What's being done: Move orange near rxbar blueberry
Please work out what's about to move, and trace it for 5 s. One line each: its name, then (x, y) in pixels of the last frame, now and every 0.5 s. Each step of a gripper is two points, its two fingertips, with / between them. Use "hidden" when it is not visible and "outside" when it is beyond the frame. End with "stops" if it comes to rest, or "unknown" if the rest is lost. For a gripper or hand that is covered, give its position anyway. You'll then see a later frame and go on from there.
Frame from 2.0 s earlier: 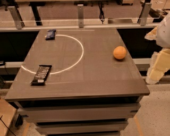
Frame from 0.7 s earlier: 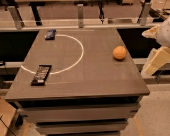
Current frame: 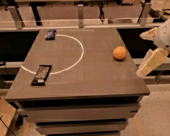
orange: (120, 53) (120, 53) (120, 53) (120, 53) (120, 53) (120, 53) (120, 53) (117, 54) (115, 53) (113, 49) (112, 48)
robot gripper: (139, 74)/(141, 36) (130, 69)/(136, 36) (125, 64)/(134, 38) (122, 63)/(133, 41) (122, 63)/(133, 43) (118, 63)/(129, 45) (114, 63)/(125, 45) (110, 60)/(117, 48) (108, 58)/(113, 48) (105, 53)/(111, 43) (104, 52)/(110, 41)

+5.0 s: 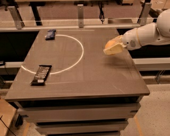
orange: (112, 48) (105, 47) (91, 44) (75, 40) (69, 39) (69, 40) (67, 39) (66, 37) (65, 36) (64, 37) (63, 37)
robot gripper: (104, 52)/(110, 41) (97, 50)/(103, 41) (84, 47)/(90, 39) (68, 42)/(73, 34) (62, 42)/(67, 34) (62, 42)/(67, 34) (60, 40)/(65, 33) (58, 38)/(64, 31) (58, 38)/(63, 31) (57, 38)/(63, 32) (56, 38)/(61, 32)

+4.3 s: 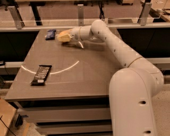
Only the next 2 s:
orange: (65, 37) (63, 37) (62, 37) stops
robot gripper: (57, 38)/(63, 32) (56, 38)/(62, 32) (55, 38)/(60, 32) stops

